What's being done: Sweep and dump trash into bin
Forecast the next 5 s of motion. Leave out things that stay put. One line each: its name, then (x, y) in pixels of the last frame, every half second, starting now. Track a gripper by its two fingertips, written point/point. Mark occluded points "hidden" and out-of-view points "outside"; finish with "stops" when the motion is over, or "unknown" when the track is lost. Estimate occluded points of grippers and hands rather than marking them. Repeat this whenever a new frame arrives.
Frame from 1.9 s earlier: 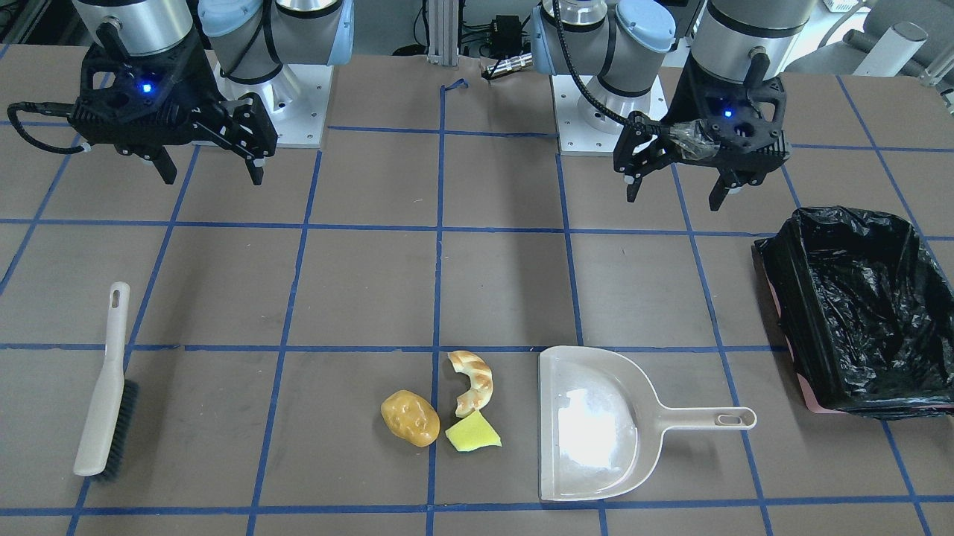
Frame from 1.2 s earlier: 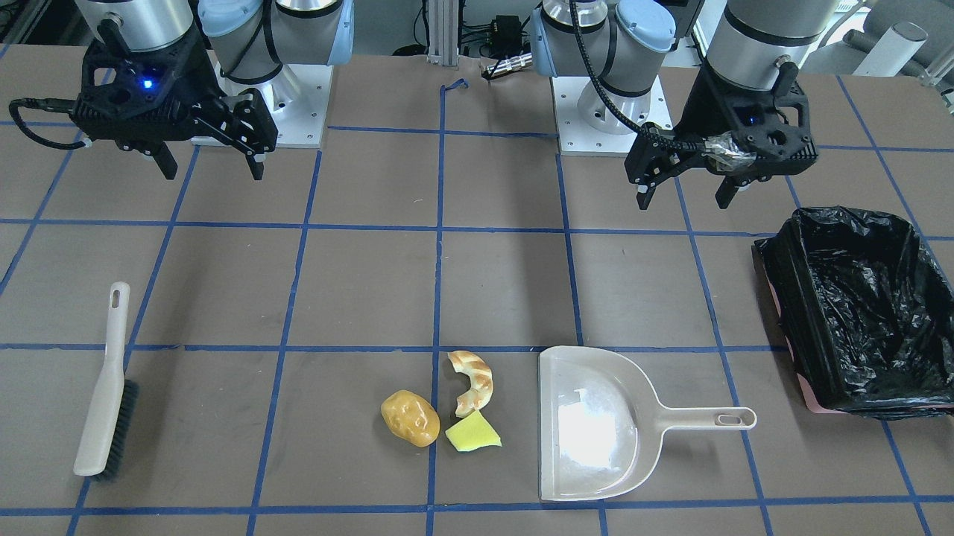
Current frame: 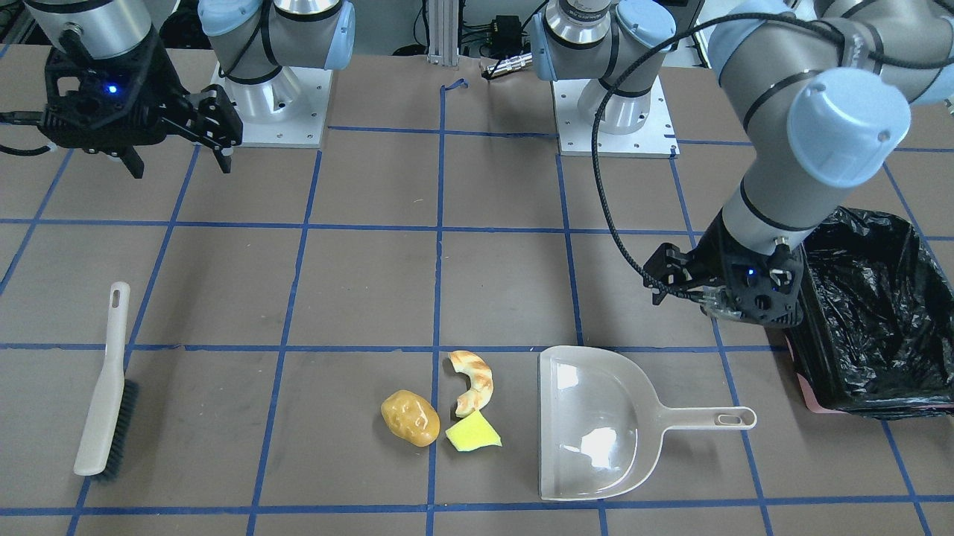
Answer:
white hand brush: (107, 395) (107, 395) (107, 395) (107, 395) (107, 395) (107, 395) (107, 395) (107, 395) (107, 395) (107, 395) (128, 398)
robot's left gripper: (724, 314)/(656, 303) (728, 387)/(662, 363) (740, 424)/(687, 378) (720, 441)/(691, 384) (708, 438)/(688, 382) (708, 443)/(693, 394) (707, 441)/(696, 404) (705, 437)/(697, 410) (704, 434)/(698, 413) stops
robot's right gripper: (225, 170)/(144, 175) (155, 189)/(76, 195) (118, 237)/(45, 241) (107, 279)/(41, 280) (118, 302)/(56, 303) (130, 311)/(69, 317) (145, 317)/(85, 323) (148, 320)/(92, 326) (145, 320)/(97, 325) (140, 320)/(101, 324) (127, 320)/(109, 322)

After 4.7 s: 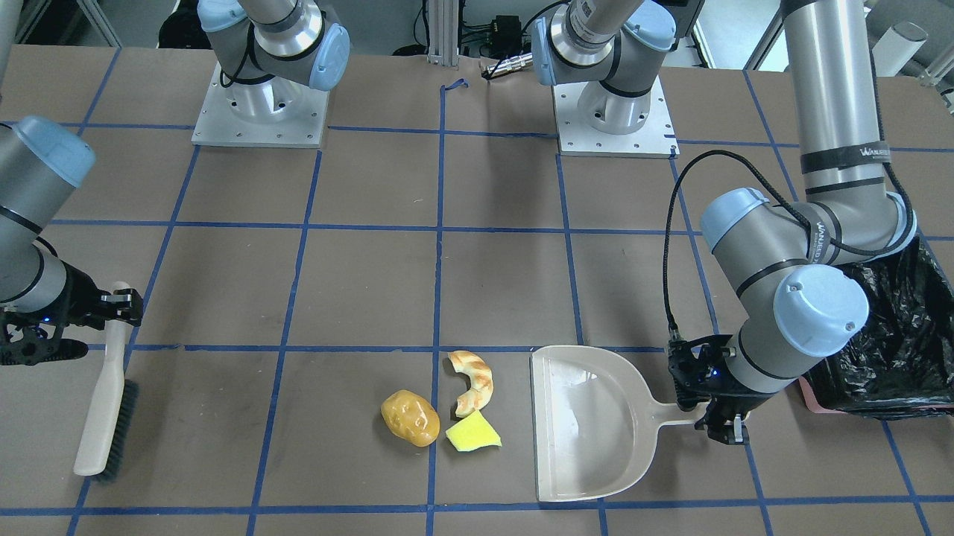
white hand brush: (107, 395) (138, 399) (168, 404) (206, 405) (263, 392) (321, 380) (369, 368) (402, 367) (436, 367) (478, 374) (523, 377)
round golden bun: (410, 418) (410, 418) (410, 418) (410, 418) (410, 418) (410, 418) (410, 418) (432, 422) (457, 427) (500, 448) (526, 468)
striped croissant: (474, 381) (474, 381) (474, 381) (474, 381) (474, 381) (474, 381) (474, 381) (478, 382) (483, 383) (519, 393) (554, 402)
yellow sponge piece: (473, 433) (473, 433) (473, 433) (473, 433) (473, 433) (473, 433) (473, 433) (483, 437) (495, 441) (539, 458) (571, 470)
robot's right gripper: (139, 320)/(103, 324) (125, 320)/(108, 322) (149, 326)/(132, 326) (242, 329)/(225, 328) (330, 312)/(315, 311) (382, 297)/(367, 295) (400, 289)/(385, 286) (426, 290)/(412, 287) (465, 291)/(451, 288) (506, 303)/(491, 300) (538, 303)/(524, 301)

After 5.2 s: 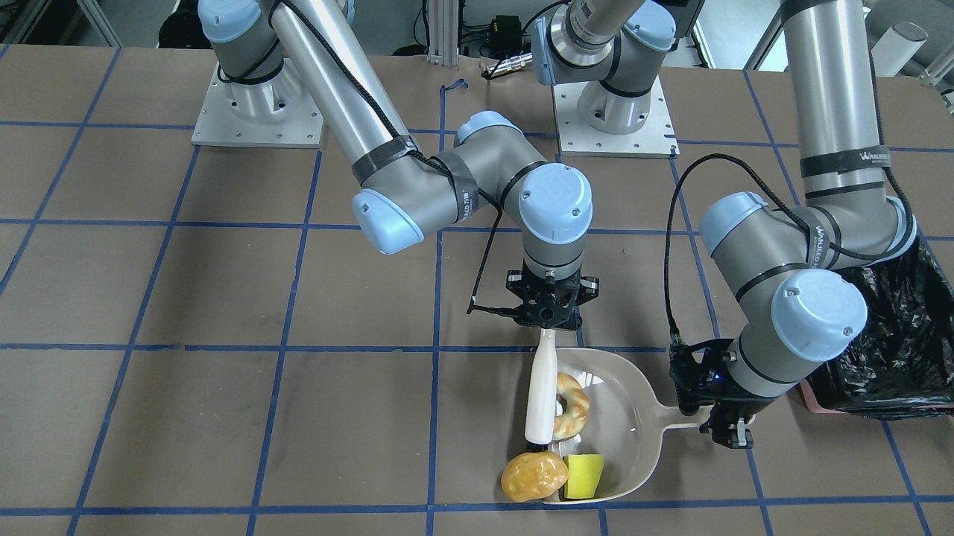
white hand brush: (543, 377) (541, 376) (540, 375) (525, 384) (469, 424) (437, 460) (450, 479) (462, 478) (484, 468) (510, 452) (535, 434)
round golden bun: (534, 476) (533, 476) (533, 476) (532, 476) (532, 476) (532, 476) (532, 476) (532, 476) (533, 476) (550, 468) (574, 457)
striped croissant: (569, 406) (578, 405) (587, 404) stops
yellow sponge piece: (583, 475) (583, 474) (584, 473) (584, 472) (584, 472) (584, 472) (584, 472) (584, 472) (582, 472) (595, 470) (615, 464)
robot's right gripper: (556, 305)/(542, 304) (585, 300)/(570, 299) (593, 282)/(577, 280) (540, 295)/(523, 293) (465, 326)/(448, 324) (447, 359)/(430, 359) (451, 381)/(435, 382) (458, 382)/(442, 384) (473, 375)/(458, 377) (494, 362)/(479, 365) (528, 345)/(512, 347)

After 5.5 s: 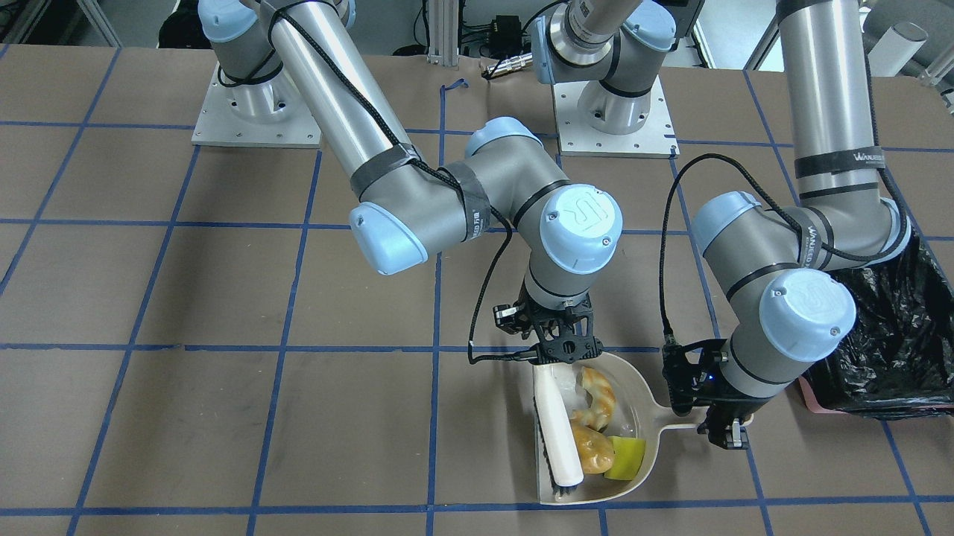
white hand brush: (556, 418) (460, 421) (331, 401) (199, 379) (119, 372) (109, 384) (99, 397) (102, 398) (106, 399) (109, 398) (111, 392)
white dustpan: (610, 426) (610, 426) (635, 402) (662, 375) (714, 341) (797, 296) (879, 252) (897, 229) (913, 208) (918, 200) (926, 195)
round golden bun: (586, 448) (578, 451) (607, 430) (641, 406) (703, 377) (800, 339) (897, 301) (915, 281) (927, 266) (847, 324) (847, 337)
striped croissant: (593, 399) (592, 399) (622, 375) (655, 347) (710, 313) (795, 271) (879, 228) (901, 210) (916, 197) (832, 286) (832, 295)
yellow sponge piece: (623, 457) (622, 457) (649, 433) (680, 407) (736, 369) (825, 316) (914, 264) (932, 240) (945, 219) (913, 256) (921, 252)
robot's left gripper: (700, 432)/(696, 411) (699, 433)/(695, 411) (689, 429)/(683, 408) (720, 392)/(712, 370) (820, 334)/(811, 311) (927, 271)/(914, 251) outside outside outside outside outside
robot's right gripper: (540, 331)/(525, 333) (467, 324)/(450, 325) (320, 293)/(299, 293) (190, 284)/(171, 282) (146, 289)/(127, 289) (123, 297)/(106, 297) (125, 320)/(108, 320) (126, 327)/(109, 326) (131, 325)/(114, 324) stops

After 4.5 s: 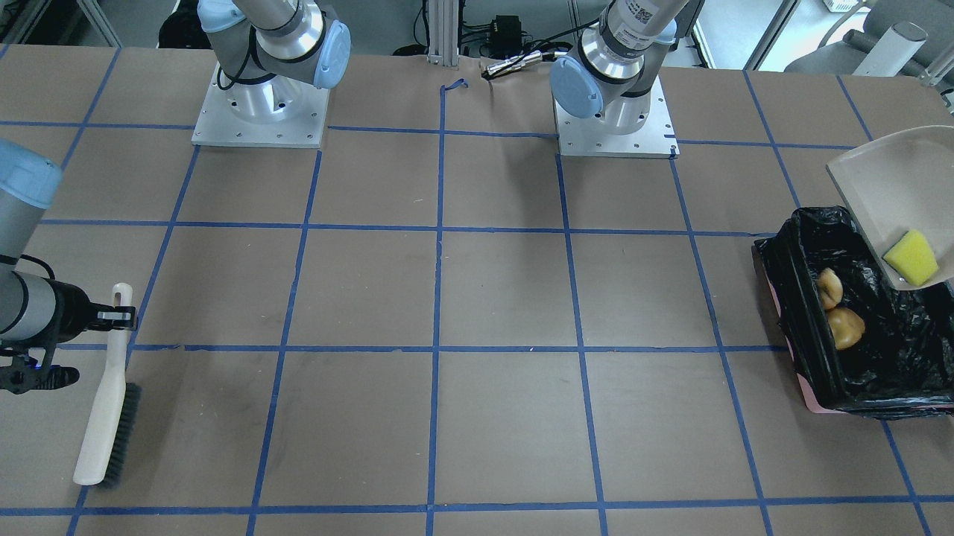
white dustpan: (918, 199) (926, 195) (934, 191) (940, 199) (910, 245) (864, 307) (792, 354) (713, 397) (634, 440) (606, 432) (603, 425)
round golden bun: (842, 328) (848, 338) (853, 347) (853, 348) hidden hidden hidden hidden hidden hidden hidden
yellow sponge piece: (911, 258) (922, 252) (926, 251) (857, 300) hidden hidden hidden hidden hidden hidden hidden
robot's left gripper: outside outside outside outside outside outside (859, 395)/(845, 372) (747, 459)/(739, 436) (708, 470)/(704, 447) (702, 450)/(698, 427) (691, 435)/(688, 413)
robot's right gripper: (135, 323)/(118, 323) (137, 323)/(117, 323) (137, 322)/(105, 322) (111, 298)/(44, 296) (139, 250)/(58, 248) (229, 228)/(147, 233) (257, 213)/(177, 223) (267, 210)/(189, 222) (267, 210)/(188, 220) (262, 210)/(183, 220) (254, 211)/(174, 219)

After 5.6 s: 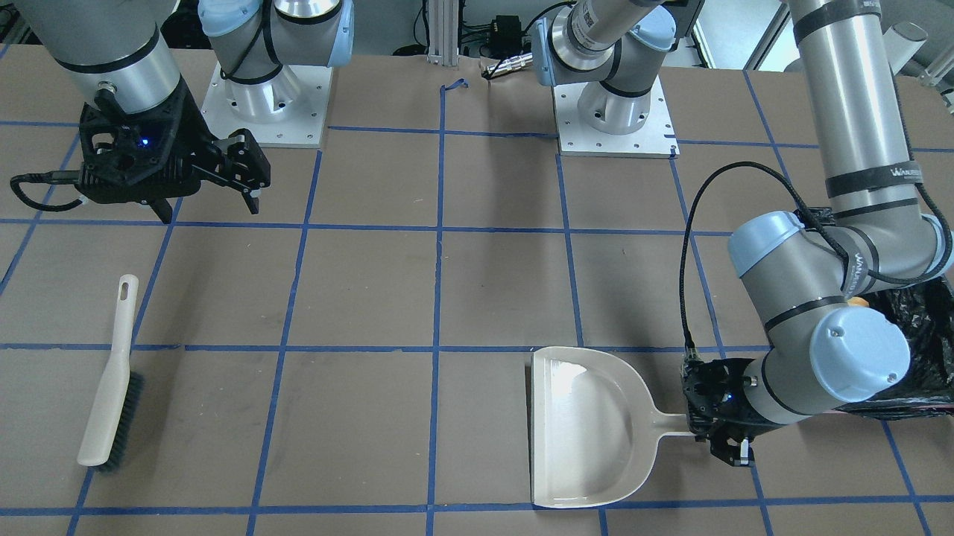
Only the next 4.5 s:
robot's left gripper: (697, 440)/(694, 418) (698, 444)/(694, 419) (720, 456)/(702, 394) (743, 378)/(705, 319) (730, 276)/(678, 232) (729, 227)/(664, 211) (697, 219)/(628, 216) (721, 200)/(647, 203) (709, 209)/(635, 208) (706, 214)/(632, 213)

